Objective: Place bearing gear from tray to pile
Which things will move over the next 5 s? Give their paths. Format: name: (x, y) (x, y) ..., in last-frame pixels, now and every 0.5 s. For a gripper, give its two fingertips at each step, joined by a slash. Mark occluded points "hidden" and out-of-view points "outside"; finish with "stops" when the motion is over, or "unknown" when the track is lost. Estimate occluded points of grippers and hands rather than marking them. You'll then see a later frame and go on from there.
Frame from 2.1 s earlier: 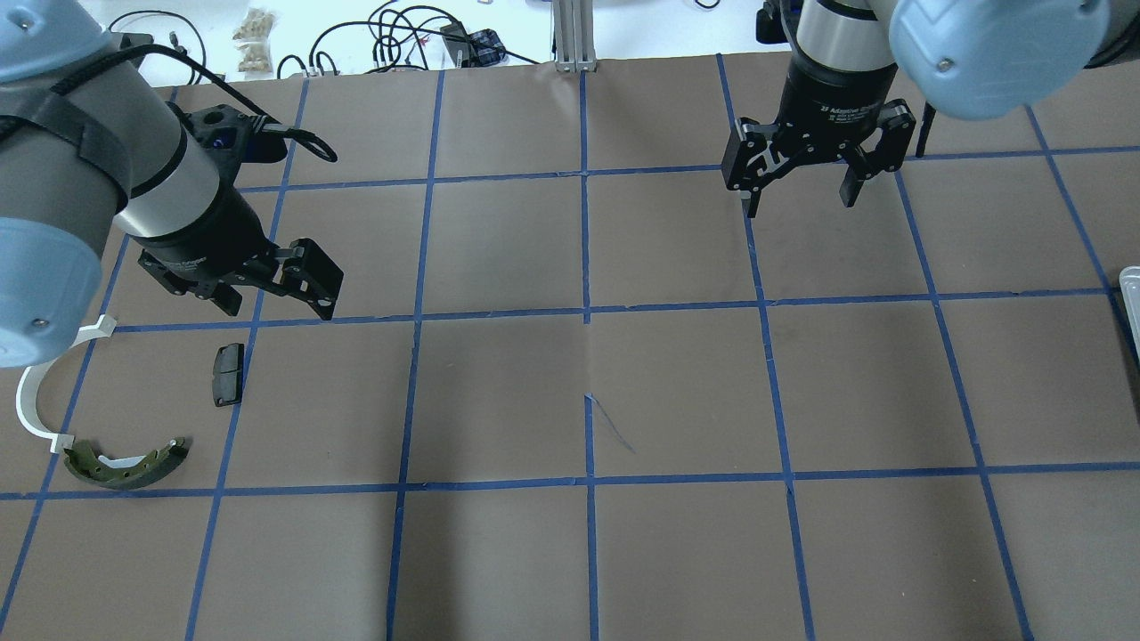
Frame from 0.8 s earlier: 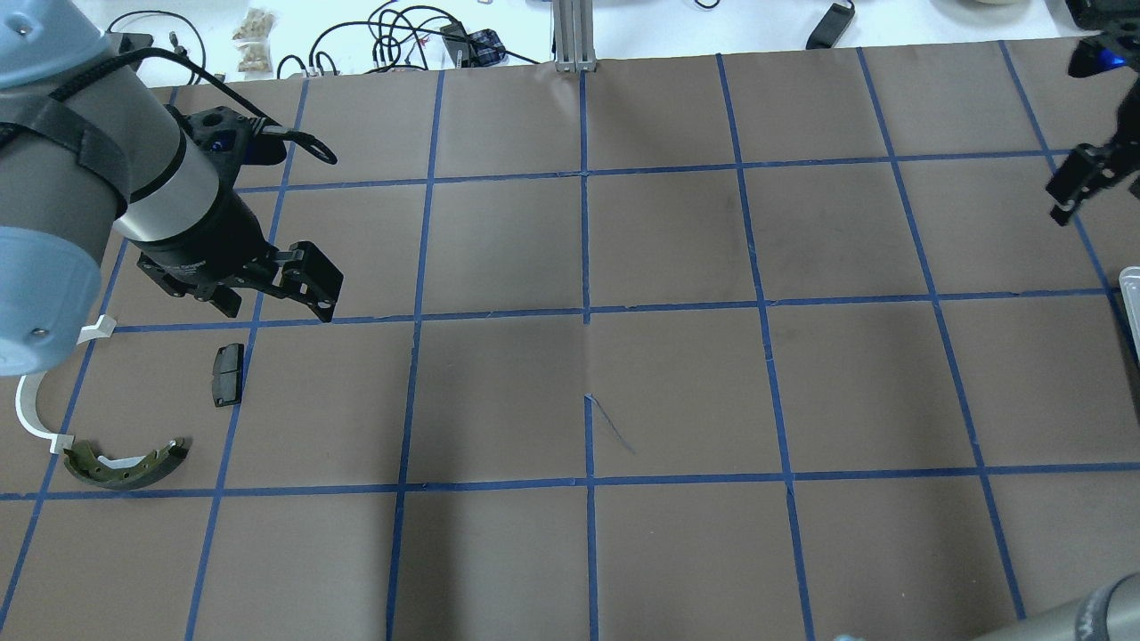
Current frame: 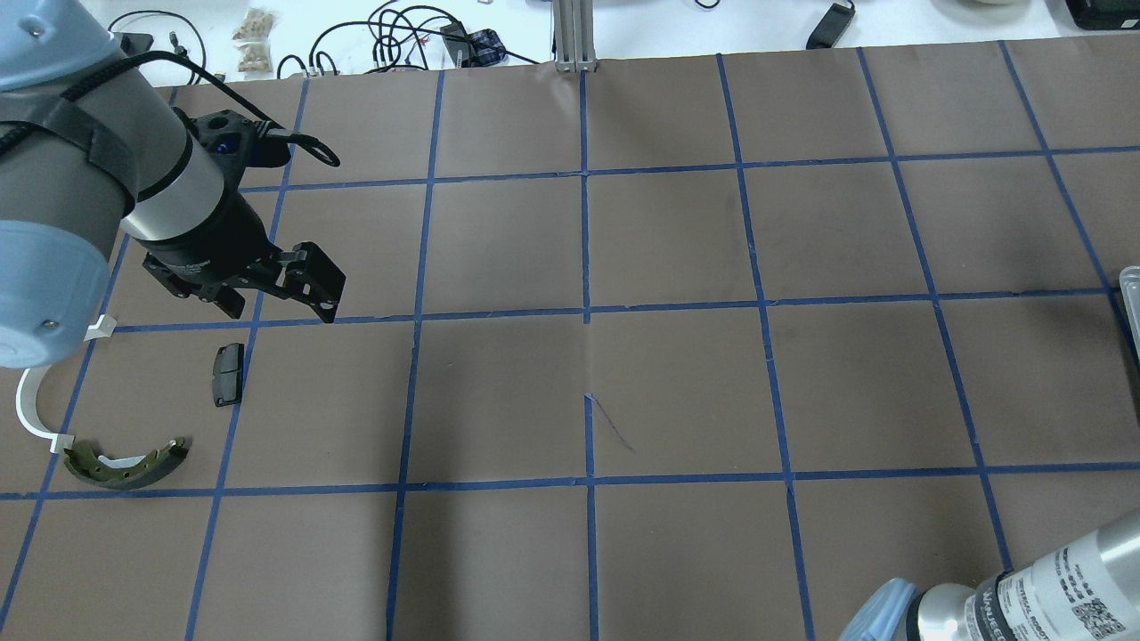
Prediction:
small black bearing gear: hidden hidden hidden hidden hidden hidden (864, 304) (695, 339) (575, 385) stops
robot's left gripper: (246, 311)/(330, 315) (248, 312)/(331, 316) (248, 312)/(332, 316) (251, 316)/(333, 319) (251, 316)/(334, 320) (253, 318)/(336, 322) (254, 317)/(337, 320) (255, 316)/(338, 319) (260, 320)/(342, 322) (281, 324)/(360, 320) (368, 331)/(444, 331)
robot's right gripper: outside outside outside outside outside (1076, 297)/(1093, 293) (855, 292)/(873, 289) (659, 349)/(676, 349) (575, 387)/(592, 389) (600, 344)/(658, 342) (788, 282)/(855, 272)

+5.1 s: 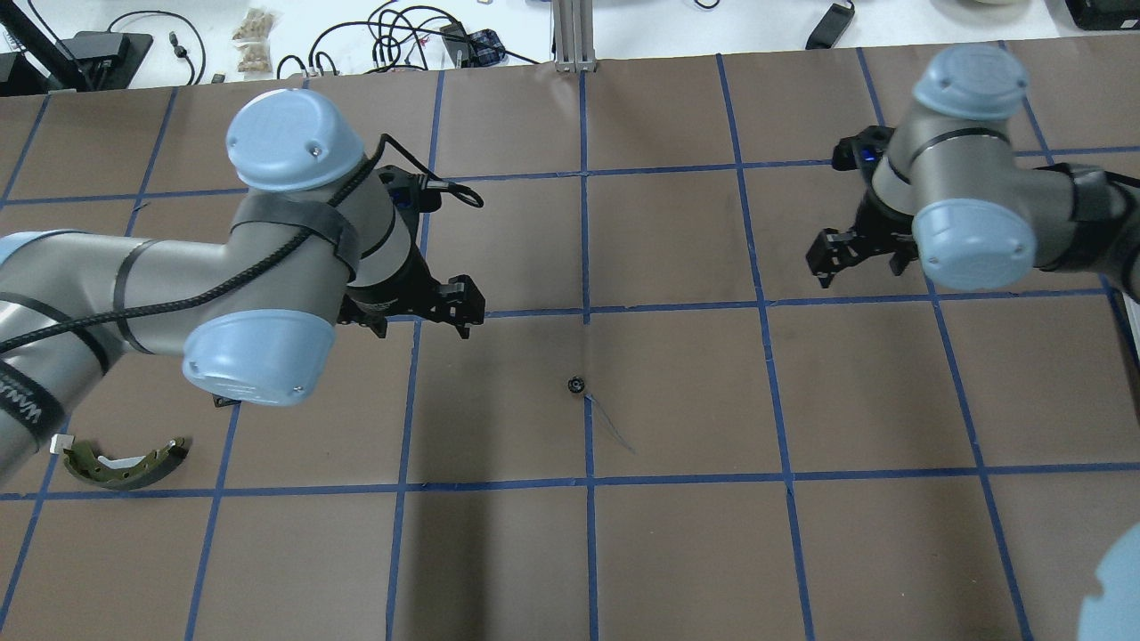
small black bearing gear: (575, 385) (575, 385) (575, 385) (575, 385) (575, 385) (575, 385) (566, 380) (518, 357) (413, 322) (314, 325) (220, 344)
small black bearing gear: hidden hidden hidden hidden hidden hidden hidden hidden hidden (841, 319) (719, 344)
robot's left gripper: (386, 331)/(461, 331) (475, 347)/(545, 352) (522, 363)/(586, 373) (537, 378)/(598, 390) (548, 384)/(595, 393) (552, 384)/(593, 392) (558, 381)/(581, 386) (513, 354)/(528, 357) (405, 319)/(421, 322) (314, 319)/(329, 323) (203, 337)/(217, 341)
robot's right gripper: (825, 280)/(892, 269) (1037, 306)/(1098, 284) outside outside outside outside outside outside outside (918, 316)/(938, 312) (704, 343)/(726, 344)

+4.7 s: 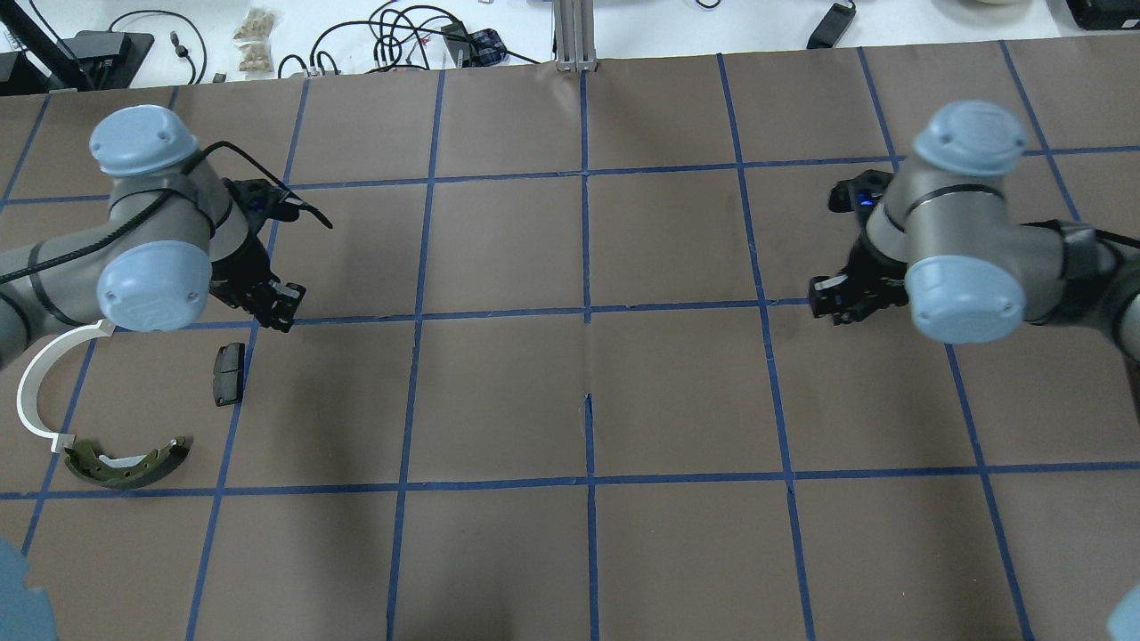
small black bearing gear: (280, 326) (187, 353) (176, 372) (173, 389) (175, 392) (175, 392) (175, 392) hidden hidden hidden hidden
small black bearing gear: (841, 319) (653, 358) (599, 371) (560, 381) (559, 381) (559, 381) (559, 381) (559, 381) (559, 381) (559, 381) (511, 357)
robot's left gripper: (275, 323)/(291, 326) (178, 348)/(192, 352) (169, 375)/(183, 378) (164, 388)/(177, 391) (143, 375)/(181, 382) (188, 324)/(247, 332) (351, 306)/(413, 313) (481, 345)/(546, 344) (521, 364)/(583, 362) (534, 369)/(578, 370) (552, 371)/(564, 371)
robot's right gripper: (835, 320)/(856, 317) (649, 355)/(671, 356) (553, 378)/(574, 380) (555, 357)/(603, 359) (633, 262)/(707, 258) (751, 161)/(839, 149) (799, 163)/(899, 147) (795, 198)/(892, 179) (790, 196)/(885, 177) (791, 203)/(884, 185) (791, 204)/(888, 193)

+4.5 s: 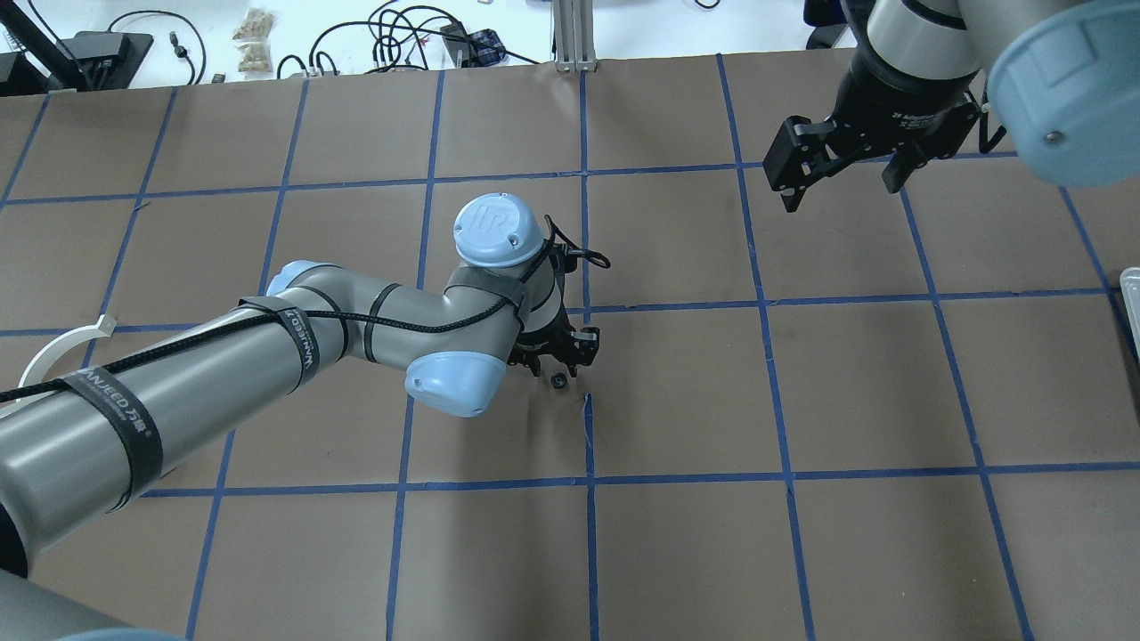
small black bearing gear: (559, 381) (507, 355) (456, 329) (364, 307) (189, 327) (137, 360) (136, 373) (144, 382) (145, 387) (148, 392) (153, 394)
robot's left gripper: (536, 370)/(576, 370) (552, 370)/(564, 370) (529, 338)/(542, 338) (363, 294)/(375, 294) (183, 315)/(195, 316) (126, 351)/(137, 352) (138, 366)/(148, 366) (145, 370)/(156, 371) (148, 375)/(158, 376) (145, 384)/(156, 384) (126, 377)/(159, 378)

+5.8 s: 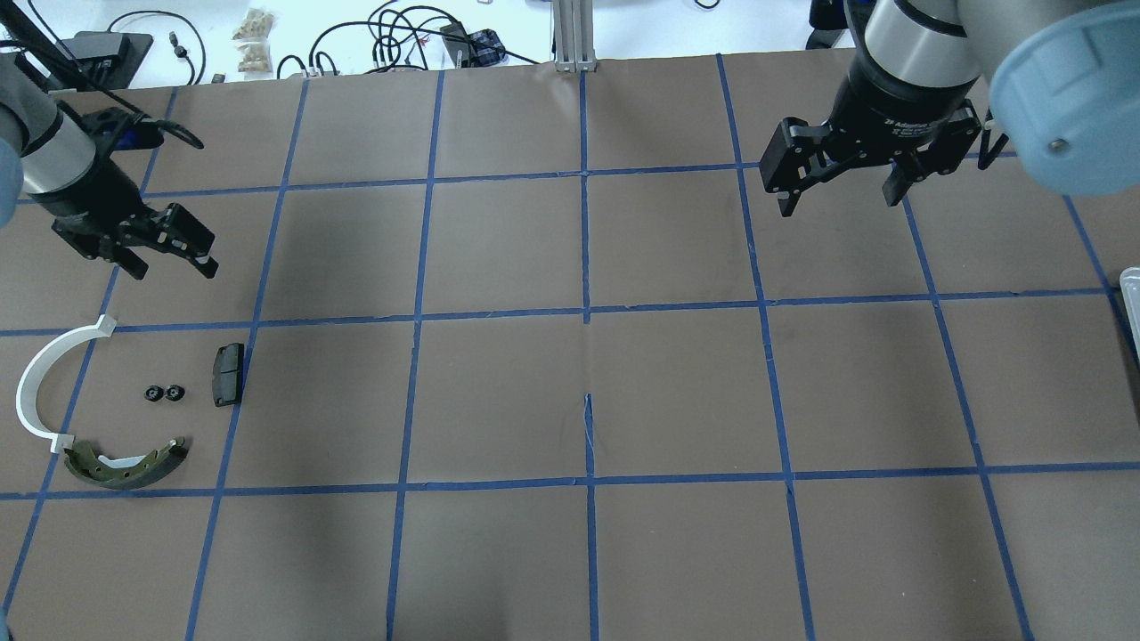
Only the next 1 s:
robot's left gripper: (147, 276)/(211, 275) (233, 243)/(309, 250) (254, 270)/(339, 280)

